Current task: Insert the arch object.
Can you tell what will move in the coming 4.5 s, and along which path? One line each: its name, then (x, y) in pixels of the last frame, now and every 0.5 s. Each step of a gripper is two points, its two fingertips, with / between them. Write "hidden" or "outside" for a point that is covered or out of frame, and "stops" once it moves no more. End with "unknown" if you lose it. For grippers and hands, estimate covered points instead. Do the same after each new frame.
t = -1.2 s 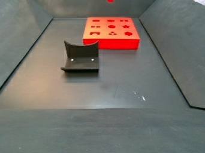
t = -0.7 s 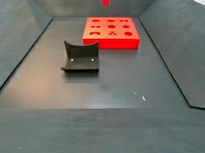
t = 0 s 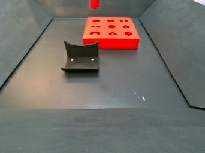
red arch peg: (94, 3) (93, 3) (89, 4) (91, 7) (93, 10) (93, 11) (93, 13) (93, 15) (93, 17) (94, 22)
robot gripper: outside outside outside outside outside outside (91, 1)/(92, 0) (91, 3)/(92, 2) (92, 5)/(92, 4) (92, 14)/(93, 12)

